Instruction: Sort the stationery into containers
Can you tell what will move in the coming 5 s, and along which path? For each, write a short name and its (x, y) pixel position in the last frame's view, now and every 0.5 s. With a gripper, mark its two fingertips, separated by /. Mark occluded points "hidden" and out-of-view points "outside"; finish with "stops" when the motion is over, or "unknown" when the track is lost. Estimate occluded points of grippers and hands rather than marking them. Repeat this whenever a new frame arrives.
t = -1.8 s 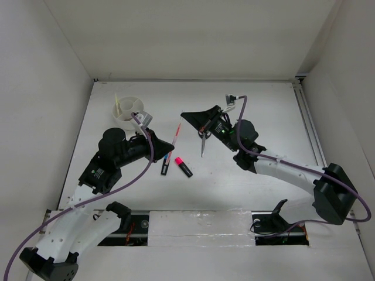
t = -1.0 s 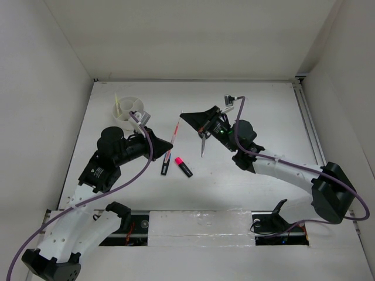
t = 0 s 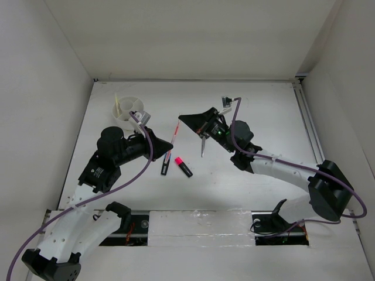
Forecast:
robot's right gripper: (180, 116)/(180, 116) (180, 114)/(181, 115) (181, 114)/(181, 114) (180, 115)/(180, 115) (178, 117)/(178, 117) (179, 115)/(179, 115) (185, 108)/(185, 108) (179, 114)/(179, 114) (177, 116)/(177, 116) (181, 112)/(181, 112) (181, 112)/(181, 112)

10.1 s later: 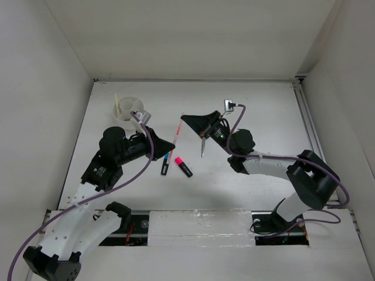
orange highlighter pen: (175, 143) (174, 142) (175, 140) (175, 139) (176, 138) (176, 138) (163, 126) (151, 114) hidden hidden hidden
clear pen cap: (182, 117) (181, 118) (180, 119) (179, 119) (179, 119) (179, 118) (162, 108) (144, 98) hidden hidden hidden
robot's left gripper: (173, 144)/(174, 144) (173, 143)/(174, 144) (174, 141)/(175, 141) (172, 139)/(173, 139) (174, 138)/(175, 138) (175, 138)/(176, 138) (170, 132)/(171, 132) (154, 119)/(155, 119) (108, 91)/(109, 90) (115, 101)/(116, 101) (114, 104)/(115, 104)
robot's right gripper: (182, 116)/(182, 116) (181, 118)/(181, 118) (179, 119)/(179, 119) (179, 120)/(179, 120) (178, 119)/(178, 119) (178, 120)/(178, 120) (170, 134)/(171, 132) (197, 128)/(197, 124) (215, 133)/(218, 125) (219, 144)/(224, 134) (219, 147)/(225, 136)

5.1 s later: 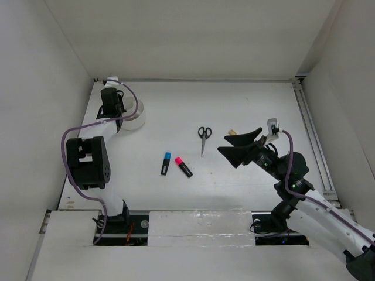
small tan eraser: (233, 133) (233, 133) (233, 133) (233, 133) hidden (233, 133) (233, 133) (233, 133) (233, 133) (232, 134) (224, 133)
robot's left gripper: (115, 105)/(116, 104) (114, 103)/(115, 102) (114, 108)/(115, 108) (108, 108)/(118, 105) (91, 89)/(113, 80) (91, 101)/(112, 86) (109, 135)/(128, 123) (112, 135)/(131, 124) (114, 135)/(133, 125) stops
robot's right gripper: (218, 147)/(225, 136) (216, 146)/(223, 137) (217, 147)/(223, 137) (217, 147)/(223, 137) (210, 137)/(219, 129) (217, 121)/(236, 123) (228, 122)/(247, 125) (225, 126)/(241, 126) (227, 130)/(240, 130) (231, 135)/(237, 134) (231, 135)/(234, 135)

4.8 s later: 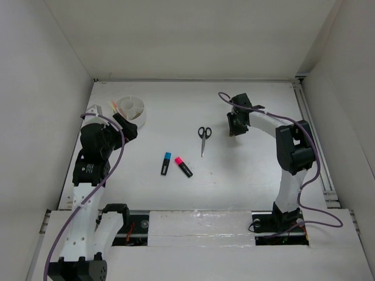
small tan eraser: (232, 134) (209, 130) (184, 130) (167, 136) (161, 132) (160, 131) (160, 131) hidden hidden (154, 138) (139, 121)
robot's left gripper: (116, 135)/(135, 125) (119, 134)/(138, 125) (134, 131)/(151, 127) (148, 134)/(161, 132) (150, 135)/(161, 133) (153, 135)/(160, 134) (153, 135)/(159, 134) (150, 134)/(158, 132) (152, 134)/(156, 133) (154, 133)/(155, 133) (139, 121)/(140, 120)
robot's right gripper: (231, 135)/(235, 135) (224, 130)/(228, 130) (184, 135)/(186, 133) (164, 141)/(167, 138) (160, 136)/(163, 133) (159, 137)/(162, 133) (159, 137)/(161, 133) (153, 141)/(155, 138) (152, 141)/(154, 138) (152, 141)/(155, 137) (150, 144)/(165, 129)

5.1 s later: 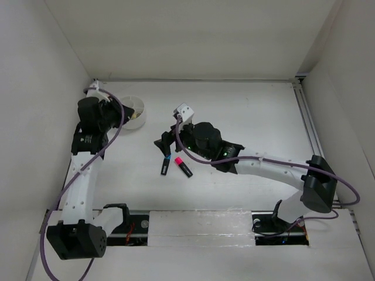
small tan eraser: (134, 115) (121, 92) (123, 94) (123, 96) (124, 96) (123, 95) (123, 94) (121, 91) stops
robot's left gripper: (131, 111)/(132, 110) (117, 84)/(118, 83) (119, 91)/(121, 90) (120, 92)/(122, 91) (121, 95)/(122, 94) (121, 92)/(123, 91) (121, 92)/(122, 91) (116, 85)/(118, 84) stops
robot's right gripper: (154, 141)/(170, 127) (181, 135)/(202, 127) (204, 135)/(226, 134) (211, 130)/(232, 130) (211, 132)/(232, 132) (209, 133)/(230, 133) stops

